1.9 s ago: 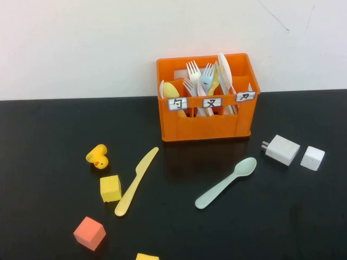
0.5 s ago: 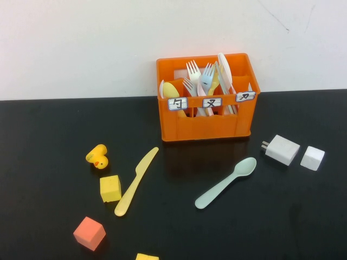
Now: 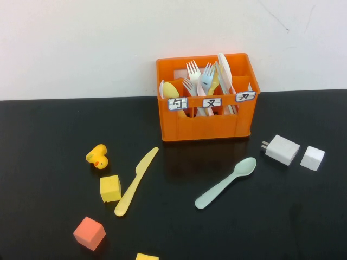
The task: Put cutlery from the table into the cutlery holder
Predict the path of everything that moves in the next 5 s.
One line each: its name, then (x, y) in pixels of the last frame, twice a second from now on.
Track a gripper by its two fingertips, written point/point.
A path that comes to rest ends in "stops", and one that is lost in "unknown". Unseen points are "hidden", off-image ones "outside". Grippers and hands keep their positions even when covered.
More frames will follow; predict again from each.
yellow plastic knife: (136, 181) (136, 181) (136, 181) (136, 181) (136, 181) (136, 181) (136, 181) (137, 182) (137, 183) (138, 184) (128, 160)
robot's left gripper: outside outside outside outside (66, 188)/(66, 188) (136, 182)/(136, 182) (131, 174)/(145, 176) (133, 179)/(151, 182) (139, 185)/(150, 187) (138, 190)/(147, 191) (140, 189)/(145, 190)

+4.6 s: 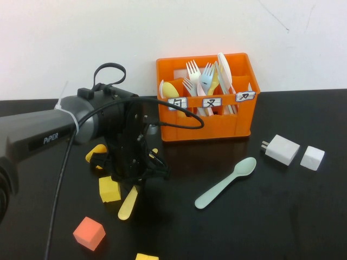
yellow plastic knife: (138, 184) (126, 154) (114, 124) (111, 70) (131, 24) (163, 13) (195, 2) (210, 27) (229, 23) (232, 30) (234, 41)
yellow cube: (110, 189) (105, 191) (100, 193) stops
robot's left gripper: (139, 190)/(145, 191) (137, 188)/(143, 189) (112, 145)/(117, 143) (122, 66)/(127, 63) (130, 22)/(135, 18) (179, 17)/(185, 15) outside (211, 24)/(218, 24) (229, 15)/(235, 15) (235, 26)/(241, 25) (235, 49)/(241, 48)

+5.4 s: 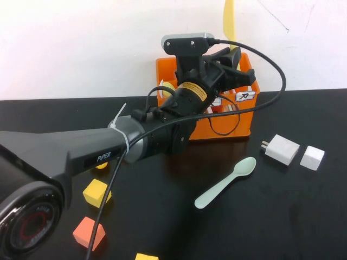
yellow plastic knife: (233, 45) (245, 39) (240, 69) (243, 79) (245, 86) stops
pale green plastic spoon: (227, 182) (227, 182) (227, 182) (227, 182) (227, 182) (227, 182) (229, 183) (239, 187) (250, 192) stops
robot's left gripper: (236, 52)/(241, 51) (248, 44)/(254, 43) (242, 47)/(261, 46) (249, 17)/(259, 18) (201, 37)/(201, 37) (69, 141)/(69, 141) (37, 194)/(37, 194) (38, 219)/(38, 219) (37, 219)/(38, 219) (38, 223)/(38, 223) (38, 223)/(38, 223)
robot's right gripper: outside outside outside outside outside (309, 203)/(309, 203) (202, 184)/(202, 184) (204, 189)/(204, 189) (239, 193)/(239, 193) (245, 187)/(256, 178) (243, 189)/(263, 178)

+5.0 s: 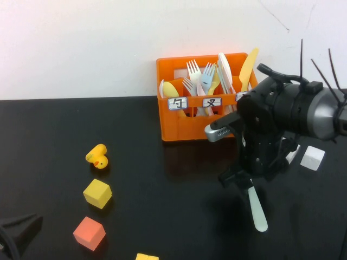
pale green plastic spoon: (252, 193) (250, 194) (240, 189) (202, 63) (184, 41) (178, 54) (181, 95) (183, 105) stops
robot's left gripper: (38, 223)/(38, 223) (39, 223)/(39, 223) (39, 223)/(39, 223) (40, 221)/(40, 221) (40, 221)/(40, 221) (40, 221)/(40, 221) (40, 221)/(40, 221) (36, 212)/(36, 212) (19, 233)/(19, 233) (16, 236)/(16, 236) (15, 239)/(15, 239)
robot's right gripper: (243, 189)/(263, 178) (241, 200)/(253, 192) (237, 197)/(242, 192) (191, 61)/(197, 57) (175, 32)/(182, 29) (169, 56)/(179, 51) (165, 48)/(182, 39) outside outside outside outside

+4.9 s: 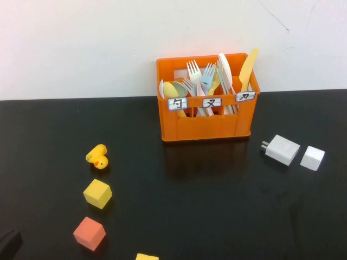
robot's left gripper: (15, 239)/(15, 239) (1, 237)/(1, 237) outside outside outside outside stops

